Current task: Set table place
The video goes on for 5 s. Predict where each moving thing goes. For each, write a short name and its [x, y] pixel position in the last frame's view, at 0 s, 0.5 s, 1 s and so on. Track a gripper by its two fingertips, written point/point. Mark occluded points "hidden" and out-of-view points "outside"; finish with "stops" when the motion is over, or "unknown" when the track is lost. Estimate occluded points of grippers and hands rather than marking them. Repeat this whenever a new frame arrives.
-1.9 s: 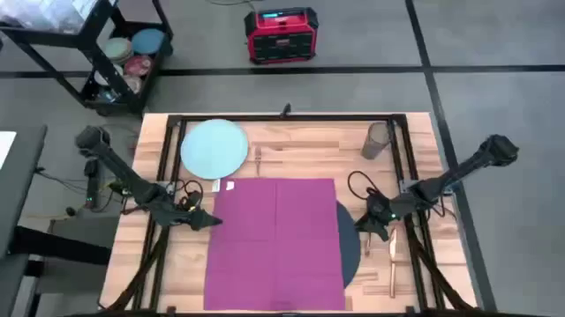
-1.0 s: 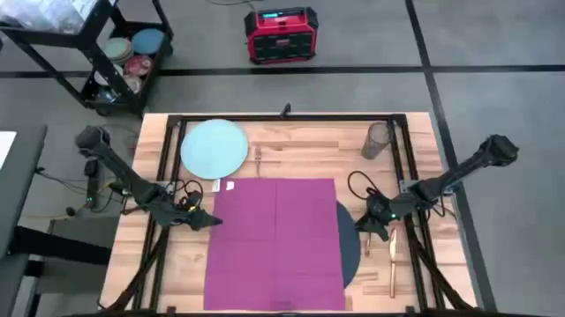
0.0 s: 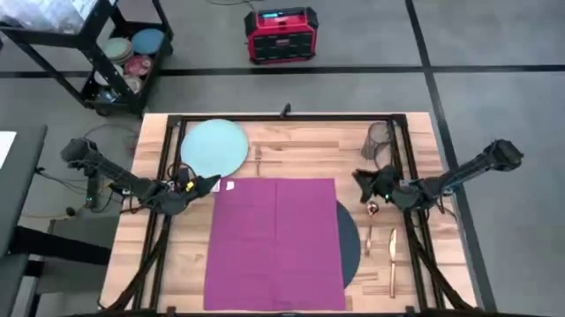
left gripper: [221, 175]/[220, 178] [218, 169]/[218, 171] [215, 162]/[215, 165] [215, 161]/[216, 164] [218, 164]/[219, 167] [220, 167]/[221, 169] [222, 169]/[222, 171] [222, 171]/[222, 173] [228, 173]/[228, 176] [224, 159]/[224, 162] [217, 161]/[214, 166]
right gripper: [356, 170]/[352, 173] [356, 167]/[353, 170] [356, 163]/[353, 166] [357, 162]/[353, 165] [357, 162]/[353, 165] [357, 162]/[353, 165] [357, 163]/[353, 165] [356, 164]/[352, 166] [352, 168]/[348, 171] [349, 169]/[347, 171] [356, 146]/[354, 151]

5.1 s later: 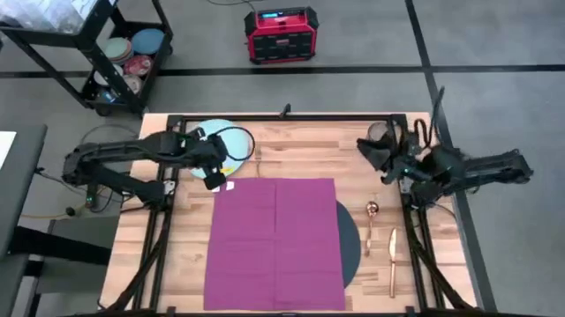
copper fork: [258, 166] [258, 166] [258, 166] [258, 166] [258, 166] [260, 166] [262, 164] [262, 161] [261, 157] [260, 154] [232, 149]
left gripper: [217, 166]/[212, 171] [218, 164]/[206, 176] [248, 158]/[236, 169] [258, 158]/[245, 167] [265, 159]/[250, 166] [263, 165]/[254, 168] [264, 162]/[258, 163] [264, 157]/[260, 157] [264, 152]/[260, 152] [264, 148]/[260, 147] [236, 143]/[233, 142]
right gripper: [358, 138]/[357, 145] [345, 136]/[341, 143] [336, 137]/[331, 144] [337, 137]/[332, 144] [340, 135]/[334, 141] [348, 132]/[343, 138] [352, 133]/[347, 139] [354, 132]/[349, 138] stops

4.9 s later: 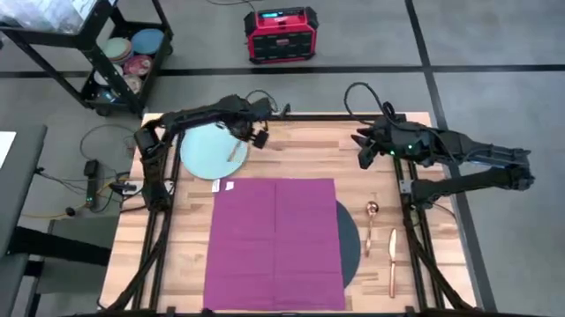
copper fork: [238, 143] [206, 173] [197, 209] [225, 187] [253, 165] [277, 146] [282, 140] [283, 147] stops
left gripper: [243, 137]/[239, 137] [209, 166]/[206, 165] [200, 201]/[196, 201] [228, 179]/[224, 179] [256, 158]/[253, 157] [280, 140]/[277, 139] [286, 133]/[282, 132] [283, 141]/[269, 140] [251, 158]/[239, 164] [222, 173]/[212, 182] [222, 177]/[211, 187]
right gripper: [357, 129]/[351, 136] [358, 129]/[352, 136] [358, 129]/[352, 136] [357, 130]/[352, 136] [357, 131]/[352, 137] [356, 131]/[351, 138] [356, 133]/[350, 139] [353, 140]/[348, 146] [339, 160]/[334, 167] [330, 170]/[337, 179] [329, 174]/[337, 182]

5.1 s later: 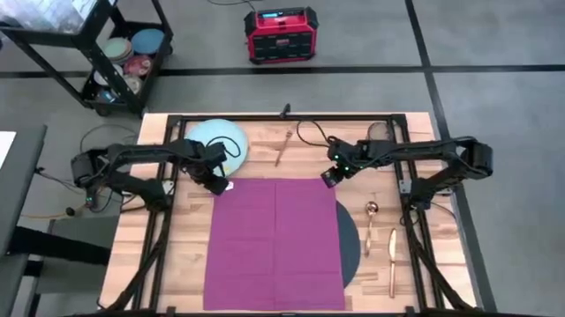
left gripper: [222, 178]/[211, 188] [221, 180]/[211, 189] [220, 181]/[214, 187] [220, 182]/[217, 185] [221, 182]/[218, 185] [221, 182]/[218, 185] [221, 182]/[218, 185] [221, 182]/[218, 185] [223, 181]/[220, 183] [227, 179]/[224, 182] [235, 175]/[232, 177]
right gripper: [328, 174]/[337, 182] [330, 176]/[339, 184] [330, 177]/[338, 185] [329, 177]/[338, 185] [329, 177]/[338, 185] [329, 178]/[337, 185] [329, 179]/[336, 185] [329, 181]/[334, 185] [335, 179]/[338, 182] [340, 178]/[343, 181] [341, 179]/[344, 181]

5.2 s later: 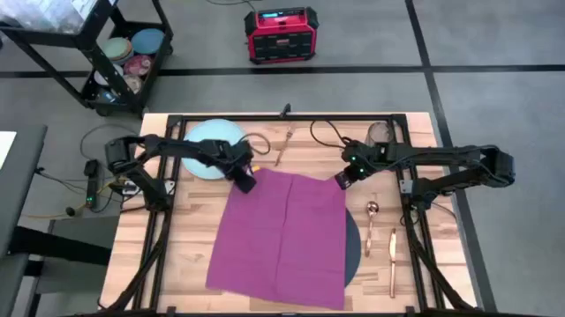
copper fork: [283, 148] [283, 148] [283, 148] [283, 148] [283, 148] [283, 148] [283, 148] [283, 148] [286, 148] [291, 148] [296, 149]
purple cloth napkin: [282, 235] [282, 232] [282, 232] [282, 232] [282, 232] [282, 232] [282, 232] [281, 233] [280, 231] [277, 226] [275, 222]
dark round placemat: [308, 247] [308, 247] [308, 247] [308, 247] [308, 247] [308, 247] [308, 247] [308, 247] [305, 247] [299, 247] [293, 247]
left gripper: [240, 172]/[237, 174] [243, 178]/[233, 183] [235, 207]/[223, 211] [225, 226]/[212, 228] [222, 222]/[208, 224] [220, 217]/[206, 220] [220, 231]/[207, 235] [217, 244]/[209, 249] [214, 236]/[210, 239] [215, 215]/[212, 218] [217, 194]/[214, 196]
right gripper: [342, 179]/[344, 181] [341, 178]/[345, 181] [340, 176]/[346, 181] [338, 176]/[346, 183] [338, 182]/[347, 190] [340, 188]/[347, 195] [340, 184]/[346, 190] [340, 182]/[344, 185] [344, 191]/[346, 193] [348, 205]/[351, 208] [353, 219]/[356, 222]

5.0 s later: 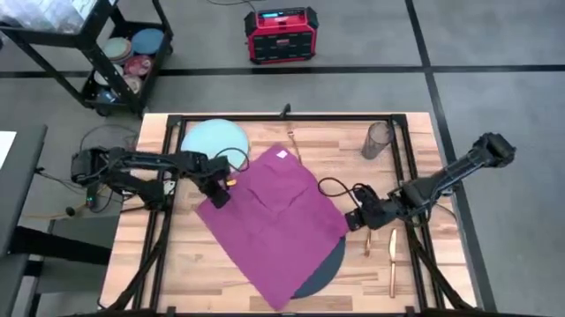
purple cloth napkin: [275, 222] [277, 221] [278, 221] [268, 227] [258, 232] [250, 237] [250, 237] [255, 234] [270, 229] [280, 230] [280, 230]
dark round placemat: [293, 247] [293, 247] [293, 247] [278, 253] [263, 259] [251, 264] [251, 264] [254, 262] [264, 260] [271, 261] [271, 261]
left gripper: [217, 194]/[214, 196] [233, 198]/[226, 203] [248, 203]/[237, 209] [239, 224]/[228, 230] [229, 246]/[219, 252] [221, 261]/[211, 268] [215, 252]/[207, 258] [215, 252]/[207, 258] [219, 249]/[211, 256] [230, 233]/[222, 239] [240, 215]/[233, 221]
right gripper: [353, 219]/[356, 222] [346, 200]/[351, 205] [338, 180]/[346, 188] [332, 178]/[340, 186] [326, 176]/[335, 184] [315, 174]/[324, 182] [282, 170]/[291, 178] [296, 174]/[300, 178] [322, 179]/[325, 182] [338, 184]/[344, 189] [339, 180]/[347, 188]

